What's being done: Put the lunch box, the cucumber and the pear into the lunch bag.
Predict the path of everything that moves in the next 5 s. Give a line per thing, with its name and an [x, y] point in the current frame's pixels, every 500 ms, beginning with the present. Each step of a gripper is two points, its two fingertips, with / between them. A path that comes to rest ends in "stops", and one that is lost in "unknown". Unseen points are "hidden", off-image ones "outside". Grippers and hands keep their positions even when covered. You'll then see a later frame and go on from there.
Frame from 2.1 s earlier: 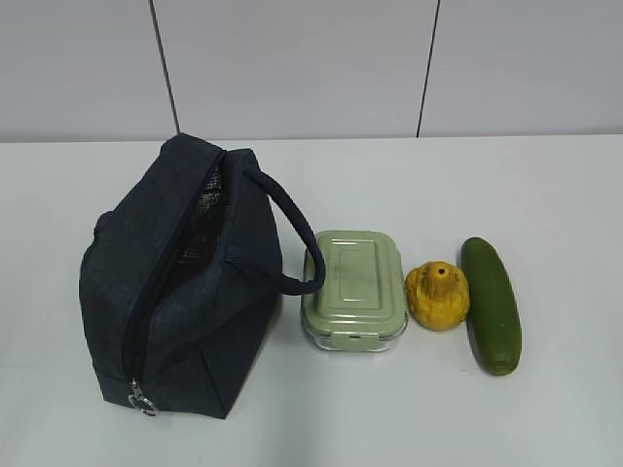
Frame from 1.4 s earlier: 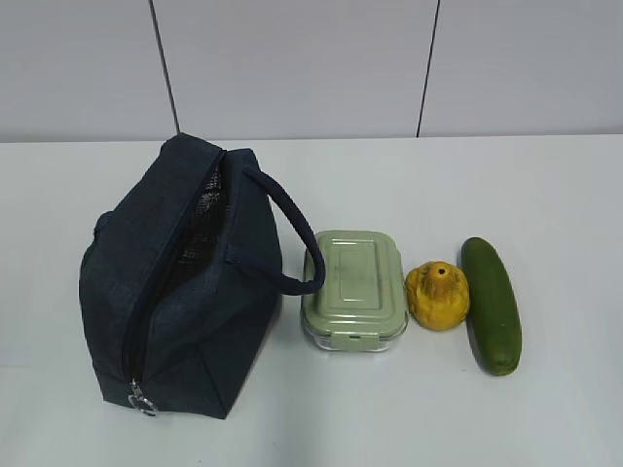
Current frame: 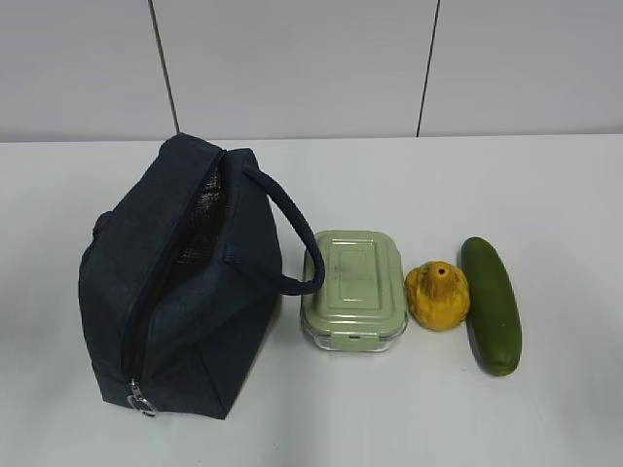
green cucumber: [492, 306] [492, 306] [492, 306] [492, 306] [492, 306] [492, 306] [492, 306] [492, 306] [494, 308] [486, 267] [472, 176]
robot's left gripper: outside [54, 186]/[79, 189] [99, 206]/[121, 207] [106, 222]/[129, 223] [120, 239]/[122, 240] [121, 238]/[123, 238] stops
robot's right gripper: outside [552, 290]/[589, 290] [539, 267]/[567, 281] [527, 262]/[554, 273] [519, 264]/[546, 276] [489, 277]/[521, 288] [484, 254]/[519, 264] [472, 248]/[505, 258] [452, 263]/[486, 269] [470, 255]/[490, 258] [449, 122]/[468, 132]

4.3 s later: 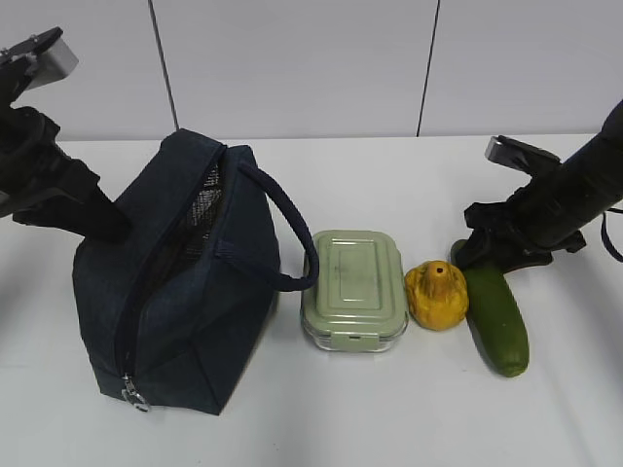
green cucumber: [493, 307] [478, 216] [376, 173] [178, 169] [198, 213] [204, 231] stops
yellow pear: [437, 296] [437, 296] [437, 296] [437, 296] [437, 296] [437, 296] [437, 296] [437, 296] [420, 260] [395, 203] [324, 161]
robot's right gripper: [462, 268]/[482, 271] [479, 173]/[499, 177] [357, 115]/[376, 125] [174, 91]/[196, 101] [190, 151]/[195, 151] [220, 187]/[222, 187] [349, 193]/[381, 185] [419, 262]/[451, 246] [423, 289]/[451, 275] [432, 263]/[443, 258] [346, 130]/[358, 127]

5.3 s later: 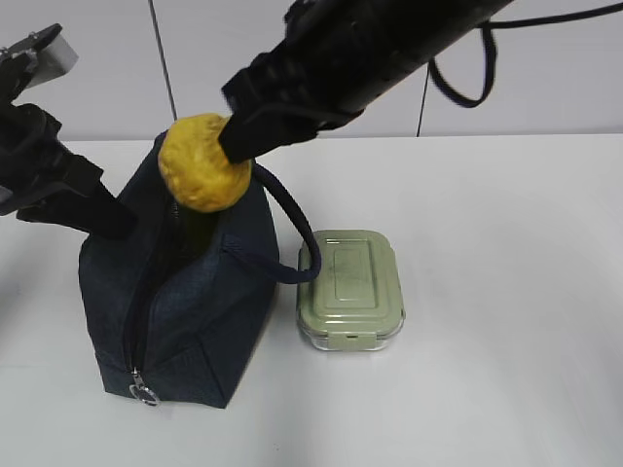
green-lidded lunch box: [350, 290] [350, 290] [350, 290] [350, 290] [350, 290] [350, 290] [350, 290] [350, 290] [350, 290] [353, 284] [359, 269]
green cucumber: [202, 232] [202, 232] [226, 216] [212, 229] stops
yellow pear: [204, 162] [198, 257] [200, 278] hidden hidden hidden hidden hidden hidden hidden hidden
robot's right gripper: [234, 141]/[247, 137] [210, 242]/[222, 234] [211, 252]/[251, 225] [298, 167]/[340, 150] [393, 213]/[422, 226] [379, 265]/[400, 281] [405, 259]/[423, 277] [398, 258]/[416, 277] [389, 261]/[408, 278] [376, 264]/[401, 284] [357, 287]/[380, 304]

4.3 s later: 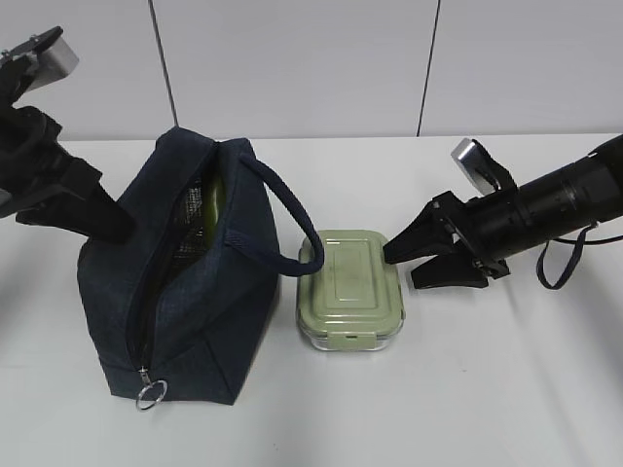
green-lidded lunch box: [350, 290] [357, 274] [363, 259] [338, 167] [234, 112] [220, 200] [225, 245] [213, 247] [220, 250] stops
yellow pear: hidden hidden hidden hidden hidden [180, 312] [176, 317] [173, 322] stops
robot's right gripper: [386, 259]/[410, 280] [362, 277]/[390, 296] [358, 287]/[374, 299] [375, 151]/[390, 164] [234, 92]/[260, 106] [278, 208]/[308, 207] [214, 236]/[247, 233] [214, 168]/[260, 166] [274, 199]/[316, 190] [278, 231]/[320, 222] [280, 256]/[302, 252]

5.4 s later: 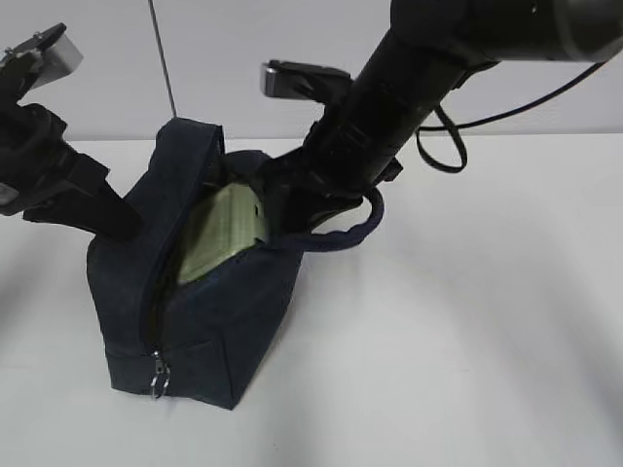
navy lunch bag: [195, 264] [256, 255] [270, 264] [278, 268] [283, 269] stops
green-lidded lunch box: [222, 238] [265, 245] [271, 251] [274, 253] [276, 255] stops
robot's left gripper: [131, 233]/[133, 233] [177, 215]/[179, 215] [189, 221]/[190, 221] [189, 218]/[205, 218] [167, 169]/[191, 170] [125, 211]/[151, 218] [96, 221]/[123, 231] [95, 220]/[122, 231] [97, 227]/[123, 238] stops
robot's right gripper: [288, 230]/[289, 230] [342, 195]/[343, 195] [338, 230]/[339, 230] [315, 221]/[355, 219] [323, 154]/[368, 150] [312, 167]/[353, 163] [294, 305]/[314, 280] [380, 327]/[395, 316] [374, 340]/[388, 328] [339, 353]/[353, 342] [346, 336]/[358, 319]

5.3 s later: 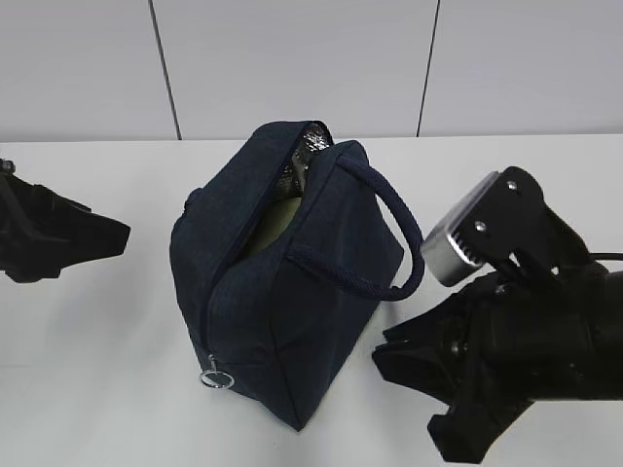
green-lidded lunch box: [279, 256] [279, 256] [279, 256] [279, 256] [279, 256] [279, 256] [281, 254] [283, 252] [284, 249] [285, 246] [285, 243]
robot's right gripper: [377, 368]/[388, 350] [449, 329]/[464, 316] [435, 299]/[450, 281] [338, 408]/[351, 380] [269, 455]/[291, 410] [231, 438]/[254, 390] [206, 449]/[231, 399] [215, 420]/[245, 380] [215, 407]/[246, 371] [236, 402]/[267, 367] [219, 391]/[251, 356]

